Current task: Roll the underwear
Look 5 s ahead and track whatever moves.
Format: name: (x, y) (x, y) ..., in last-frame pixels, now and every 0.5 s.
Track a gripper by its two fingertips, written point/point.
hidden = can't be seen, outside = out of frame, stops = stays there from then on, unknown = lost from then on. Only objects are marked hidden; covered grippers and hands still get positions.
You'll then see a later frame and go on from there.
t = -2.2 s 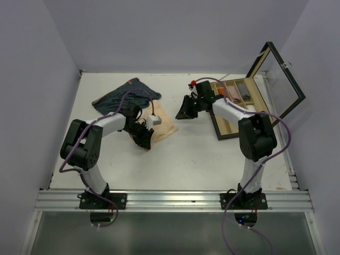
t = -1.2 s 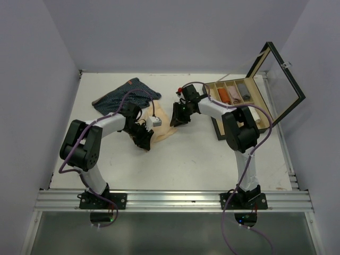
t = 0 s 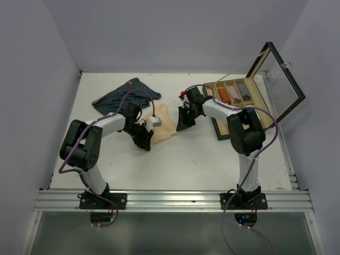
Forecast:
beige underwear: (156, 127) (155, 129) (155, 130) (154, 130) (154, 131) (154, 132) (152, 133) (153, 137) stops
robot's left gripper: (148, 147)/(150, 150) (145, 150)/(147, 154) (145, 130)/(148, 134) (133, 137)/(134, 137) (134, 127)/(136, 129) (135, 128)/(137, 128) (136, 127)/(138, 126) (136, 127)/(138, 127) (137, 135)/(139, 134) (132, 118)/(135, 120) (134, 128)/(136, 130)
robot's right gripper: (177, 130)/(177, 130) (176, 131)/(177, 131) (164, 109)/(166, 108) (159, 134)/(161, 133) (160, 130)/(162, 128) (143, 143)/(145, 142) (142, 150)/(144, 149) (153, 104)/(156, 104) (156, 121)/(158, 121) (163, 117)/(166, 116) (167, 139)/(171, 138)

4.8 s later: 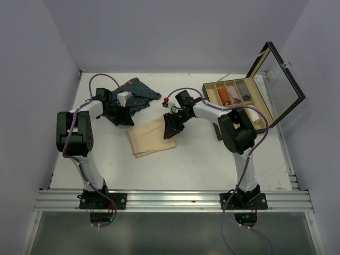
beige underwear: (153, 137) (155, 135) (161, 131) (160, 130) (153, 133) stops
robot's left gripper: (131, 123)/(134, 124) (136, 143)/(138, 145) (146, 136)/(148, 139) (155, 144)/(157, 146) (158, 133)/(161, 136) (158, 104)/(161, 108) (164, 125)/(166, 129) (161, 103)/(163, 109) (163, 114)/(164, 122) (168, 120)/(167, 125) (168, 123)/(168, 123)
robot's right gripper: (164, 138)/(168, 137) (161, 121)/(164, 119) (166, 122)/(169, 120) (165, 131)/(168, 131) (172, 124)/(177, 123) (170, 131)/(173, 133) (174, 122)/(179, 123) (177, 126)/(182, 126) stops

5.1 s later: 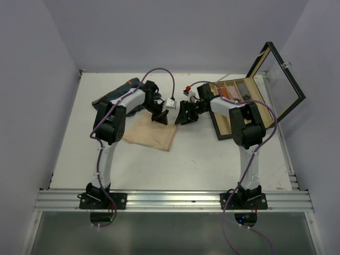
robot's left gripper: (168, 124)/(168, 124) (167, 122)/(167, 122) (168, 121)/(168, 121) (168, 115)/(168, 120) (161, 119)/(161, 121) (164, 116)/(165, 119) (162, 111)/(161, 120) (166, 118)/(164, 127) (166, 124)/(166, 124) (165, 124)/(165, 124) (162, 120)/(162, 120)
robot's right gripper: (176, 123)/(181, 124) (172, 121)/(178, 121) (170, 123)/(175, 124) (172, 127)/(173, 127) (172, 127)/(173, 127) (173, 128)/(173, 128) (172, 131)/(172, 130) (171, 127)/(171, 126) (170, 129)/(171, 128) (179, 117)/(181, 116) (171, 121)/(172, 122)

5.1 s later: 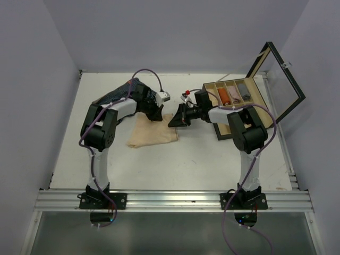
beige underwear: (152, 131) (152, 133) (152, 136) (153, 142) (154, 142) (153, 143) (153, 146) (154, 149) stops
robot's left gripper: (162, 119)/(162, 119) (161, 119)/(161, 119) (161, 131)/(161, 131) (164, 134)/(164, 134) (164, 134)/(164, 134) (162, 132)/(162, 132) (165, 135)/(165, 135) (166, 140)/(167, 142) stops
robot's right gripper: (168, 125)/(169, 126) (170, 134)/(170, 134) (169, 132)/(170, 133) (169, 132)/(169, 133) (175, 126)/(176, 127) (176, 136)/(177, 136) (176, 136)/(176, 136) (176, 137)/(177, 137) (175, 120)/(175, 120) (171, 129)/(171, 130) (172, 134)/(172, 134)

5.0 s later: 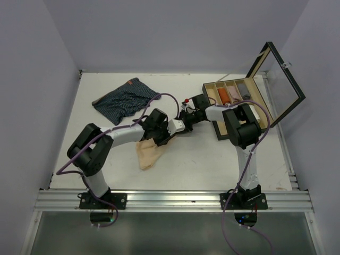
beige underwear: (154, 149) (154, 148) (155, 147) (155, 146) (156, 147) (158, 150) (160, 152) stops
robot's left gripper: (165, 140)/(167, 143) (137, 119)/(144, 125) (137, 142)/(144, 143) (143, 141)/(145, 142) (151, 142)/(151, 142) (150, 156)/(150, 156) (150, 161)/(150, 166) (156, 151)/(156, 155) (158, 159)/(158, 163) (158, 166)/(158, 166) (161, 170)/(161, 170)

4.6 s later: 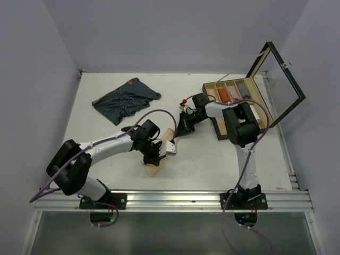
beige underwear: (161, 152) (162, 154) (163, 156) (168, 159) (169, 161) (170, 162) (170, 159) (170, 150) stops
robot's left gripper: (159, 165)/(159, 165) (160, 173)/(160, 173) (159, 148)/(160, 159) (141, 114)/(149, 126) (170, 154)/(166, 170) (174, 174)/(170, 186) (163, 169)/(159, 183) (149, 134)/(151, 148) (132, 100)/(144, 114) (137, 115)/(148, 124) (137, 120)/(148, 127)
robot's right gripper: (175, 136)/(175, 136) (175, 137)/(175, 137) (179, 140)/(179, 140) (179, 127)/(180, 127) (173, 128)/(173, 128) (175, 143)/(175, 143) (182, 155)/(182, 155) (181, 150)/(181, 150) (185, 118)/(187, 113) (168, 159)/(171, 155) (163, 157)/(168, 161)

